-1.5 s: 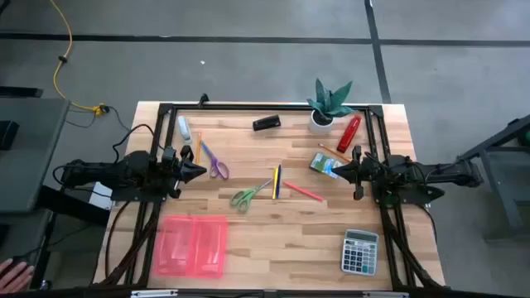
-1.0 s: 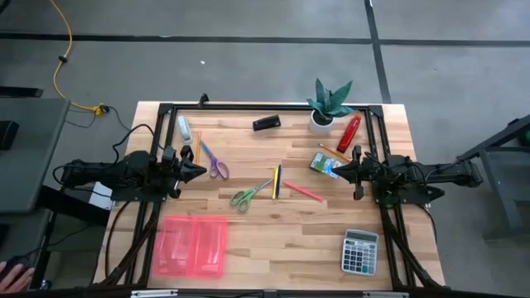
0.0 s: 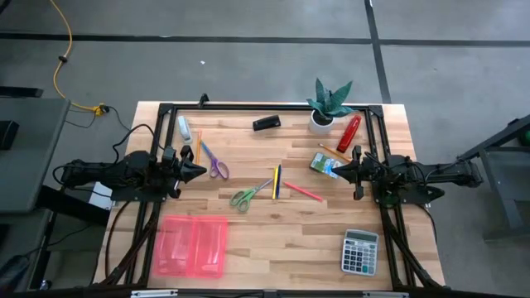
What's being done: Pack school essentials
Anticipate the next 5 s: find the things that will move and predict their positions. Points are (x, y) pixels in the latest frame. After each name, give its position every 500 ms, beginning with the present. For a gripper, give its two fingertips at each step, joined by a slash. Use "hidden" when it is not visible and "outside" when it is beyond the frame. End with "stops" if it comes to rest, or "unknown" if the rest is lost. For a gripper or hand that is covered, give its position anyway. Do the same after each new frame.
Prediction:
robot's left gripper: (206, 171)/(206, 171) (206, 171)/(206, 171) (206, 171)/(206, 171) (206, 171)/(206, 171) (206, 171)/(206, 171) (206, 171)/(206, 171) (206, 171)/(206, 171) (205, 169)/(205, 169) (213, 153)/(213, 153) (218, 162)/(218, 164) (226, 172)/(223, 182)
robot's right gripper: (331, 171)/(331, 171) (331, 171)/(331, 171) (331, 171)/(331, 171) (331, 171)/(331, 171) (332, 171)/(332, 170) (362, 141)/(362, 141) (318, 156)/(318, 156) (303, 153)/(303, 153) (304, 148)/(304, 148) stops

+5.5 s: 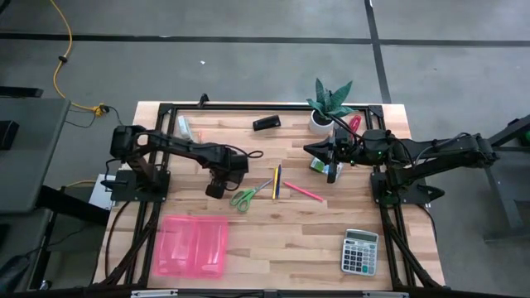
purple-handled scissors: hidden hidden hidden (296, 173) (318, 186) (335, 195) (341, 198) (341, 198) (341, 198) (340, 196) (331, 188)
blue pen: (279, 181) (279, 181) (279, 181) (281, 182) (293, 187) (306, 192) (311, 195) stops
pink pen: (303, 191) (303, 191) (303, 191) (304, 197) (307, 208) stops
robot's left gripper: (226, 174)/(223, 183) (225, 175)/(222, 181) (227, 170)/(227, 170) (234, 140)/(234, 140) (230, 141)/(230, 141) stops
robot's right gripper: (304, 148)/(304, 148) (304, 148)/(304, 148) (304, 148)/(304, 148) (304, 148)/(304, 148) (303, 147)/(303, 147) (339, 185)/(344, 178) (356, 202)/(364, 194) (354, 203)/(360, 196) (353, 203)/(358, 199) (355, 200)/(355, 200) (347, 195)/(347, 195)

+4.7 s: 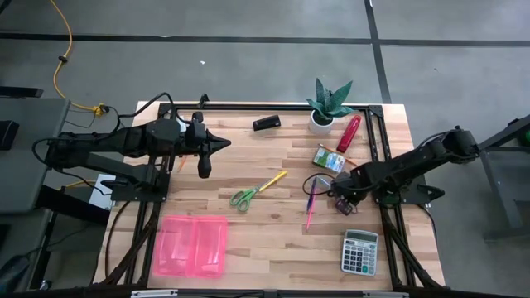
purple-handled scissors: (339, 195) (326, 182) (311, 169) (295, 153) (285, 158) (268, 163) (268, 159) (267, 156) (265, 154) (262, 152) (255, 148)
robot's left gripper: (231, 143)/(231, 143) (231, 143)/(231, 143) (216, 132)/(216, 134) (232, 142)/(233, 152) (247, 146)/(249, 156) (265, 149)/(267, 159) (267, 142)/(272, 152) (266, 140)/(269, 145) (269, 144)/(269, 144) (266, 145)/(266, 145) (257, 136)/(257, 136)
robot's right gripper: (351, 200)/(351, 200) (343, 190)/(343, 190) (310, 168)/(310, 168) (299, 157)/(299, 157) (283, 168)/(283, 168) (271, 167)/(271, 167) (271, 159)/(271, 159) (272, 159)/(272, 159) (272, 159)/(272, 159) (271, 162)/(273, 159) (268, 164)/(274, 155)

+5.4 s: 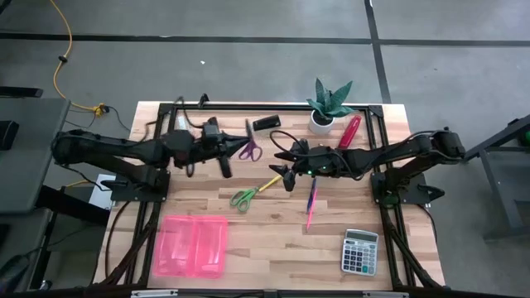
purple-handled scissors: (250, 145) (222, 196) (201, 239) (203, 252) (204, 255) stops
robot's left gripper: (248, 140)/(248, 141) (212, 196)/(212, 196) (205, 236)/(205, 236) (205, 246)/(205, 246) (206, 246)/(206, 246) (212, 231)/(214, 236) (228, 152)/(228, 158) (229, 134)/(229, 142) (231, 144)/(231, 153) stops
robot's right gripper: (270, 166)/(275, 156) (272, 167)/(277, 157) (273, 168)/(278, 158) (274, 167)/(279, 158) (275, 165)/(279, 156) (277, 165)/(282, 156) (294, 171)/(298, 161) (290, 164)/(294, 153) (305, 157)/(306, 147) (307, 155)/(308, 145) (306, 157)/(310, 150)

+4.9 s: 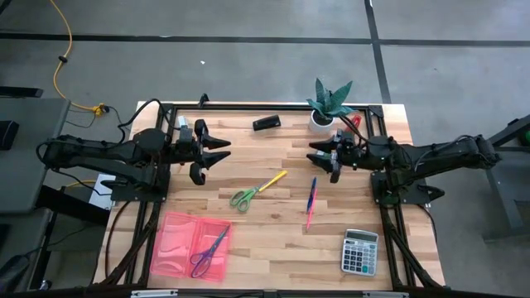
blue pen: (311, 195) (311, 195) (312, 195) (316, 195) (315, 184) (282, 165) (287, 153) (287, 153) (275, 157) stops
pink pen: (311, 209) (311, 209) (311, 210) (316, 214) (352, 227) stops
robot's left gripper: (231, 144)/(231, 152) (231, 144)/(231, 152) (231, 144)/(231, 152) (231, 144)/(231, 152) (231, 143)/(231, 151) (231, 142)/(231, 150) (236, 145)/(236, 153) (239, 148)/(239, 156) (262, 150)/(264, 162) (280, 153)/(283, 166) (280, 154)/(281, 160)
robot's right gripper: (307, 155)/(309, 145) (316, 180)/(326, 178) (309, 183)/(319, 184) (318, 183)/(320, 183) (313, 172)/(314, 172) (278, 153)/(278, 153) (286, 143)/(286, 143) (286, 142)/(286, 142) (275, 146)/(275, 146) stops

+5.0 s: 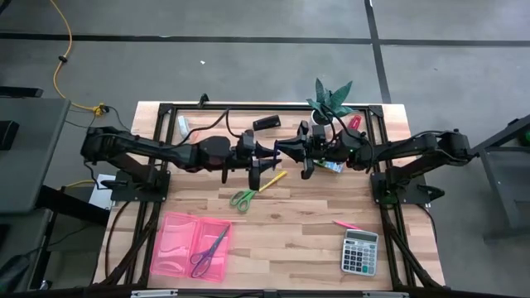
blue pen: (275, 156) (272, 156) (233, 142) (226, 164) (219, 187) (212, 210) (213, 222) (215, 234) (218, 243) (224, 250) (224, 251)
robot's left gripper: (280, 154)/(281, 160) (276, 155)/(277, 156) (237, 142)/(237, 143) (226, 149)/(226, 150) (227, 155)/(227, 156) (215, 215)/(215, 215) (211, 244)/(212, 245) (218, 241)/(218, 241) (218, 243)/(218, 244) (214, 246)/(218, 251) (201, 248)/(201, 249)
robot's right gripper: (275, 145)/(275, 145) (276, 146)/(276, 144) (291, 150)/(291, 141) stops

